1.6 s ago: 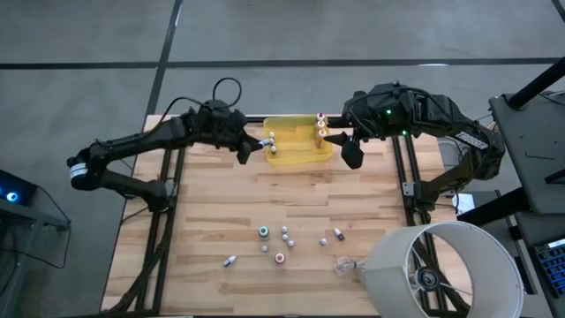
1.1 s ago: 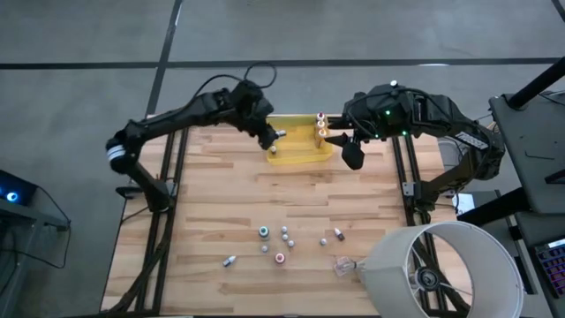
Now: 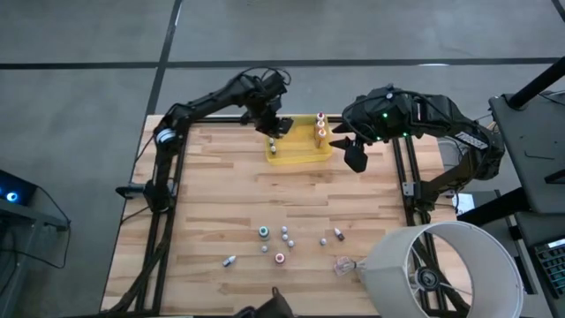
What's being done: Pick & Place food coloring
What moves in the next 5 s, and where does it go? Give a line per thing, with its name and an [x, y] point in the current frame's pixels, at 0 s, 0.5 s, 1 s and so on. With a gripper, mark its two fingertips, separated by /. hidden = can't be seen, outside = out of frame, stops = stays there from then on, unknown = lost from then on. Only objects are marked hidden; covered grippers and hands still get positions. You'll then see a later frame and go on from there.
robot's left gripper: [274, 137]/[276, 137] [271, 144]/[273, 144] [271, 149]/[273, 149] [268, 150]/[270, 150] [263, 144]/[265, 144] [266, 145]/[268, 145] [266, 149]/[268, 149] [271, 153]/[273, 153] [272, 151]/[273, 152] [277, 135]/[279, 136] [271, 143]/[272, 144]

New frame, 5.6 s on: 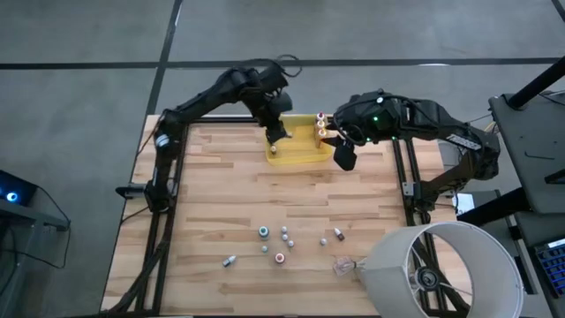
small blue food coloring bottle: [287, 134] [288, 110] [291, 107] [293, 107] [300, 114] stops
robot's left gripper: [282, 135]/[283, 136] [284, 113]/[285, 115] [289, 109]/[288, 111] [290, 110]/[289, 111] [297, 116]/[296, 117] stops
robot's right gripper: [322, 140]/[326, 129] [308, 124]/[311, 111] [305, 115]/[308, 98] [302, 120]/[305, 103] [302, 120]/[305, 103] [299, 123]/[301, 106] [298, 122]/[300, 109] [299, 119]/[301, 110] [300, 118]/[301, 113] [301, 118]/[301, 113] [305, 113]/[306, 108]

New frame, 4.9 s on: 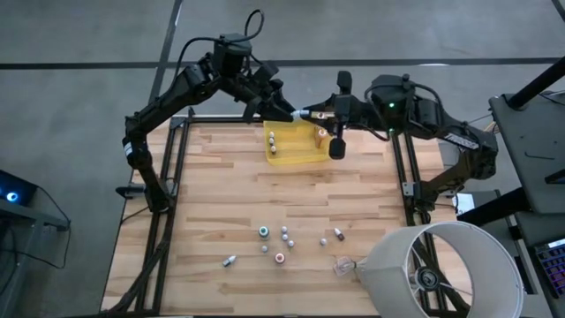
small blue food coloring bottle: [301, 114] [307, 107] [309, 101] [310, 96] stops
robot's left gripper: [297, 116]/[294, 120] [295, 98]/[294, 108] [296, 89]/[295, 99] [298, 95]/[295, 108] [301, 86]/[300, 99] [304, 86]/[303, 98] [305, 87]/[304, 99] [306, 91]/[305, 103] [308, 93]/[307, 104] stops
robot's right gripper: [303, 116]/[304, 111] [310, 109]/[310, 104] [311, 104]/[312, 99] [313, 98]/[314, 92] stops

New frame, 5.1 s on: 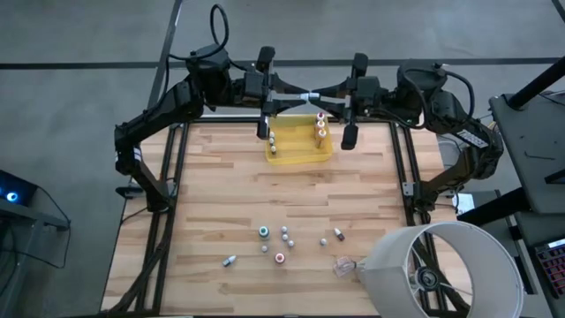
small blue food coloring bottle: [309, 96] [310, 95] [308, 93] [306, 87] [301, 91] [296, 103] [290, 115] hidden hidden hidden hidden
robot's left gripper: [308, 94]/[308, 99] [308, 92]/[308, 97] [307, 91]/[307, 96] [305, 87]/[306, 91] [295, 74]/[296, 78] [295, 93]/[296, 96] [289, 112]/[290, 115] [284, 128]/[284, 130] [274, 144]/[275, 146] [270, 152]/[270, 154] [272, 153]/[272, 155]
robot's right gripper: [312, 99]/[313, 93] [312, 97]/[313, 92] [311, 98]/[313, 90] [329, 88]/[334, 71] [369, 73]/[375, 60] [354, 89]/[360, 77] [351, 99]/[357, 87] [351, 104]/[357, 93] stops

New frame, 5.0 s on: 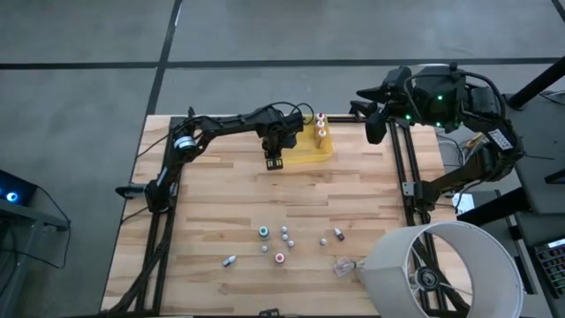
robot's left gripper: [272, 153]/[272, 155] [275, 152]/[276, 155] [272, 157]/[272, 159] [272, 157]/[272, 160] [272, 158]/[272, 160] [272, 157]/[273, 161] [272, 154]/[273, 159] [284, 144]/[285, 150] [284, 153]/[285, 159] [261, 183]/[261, 190] [241, 212]/[241, 218]

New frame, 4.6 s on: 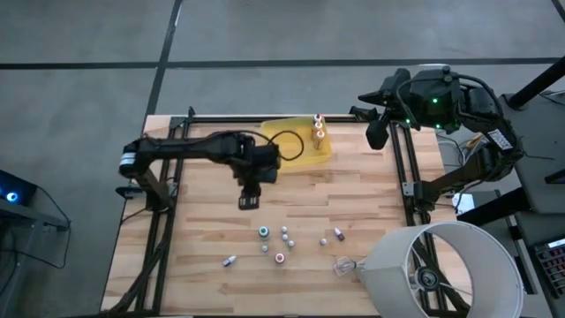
robot's left gripper: [258, 189]/[258, 196] [240, 214]/[240, 221] [253, 211]/[252, 217] [269, 204]/[268, 210] [280, 212]/[279, 218] [285, 216]/[284, 222] [285, 221]/[283, 228] stops

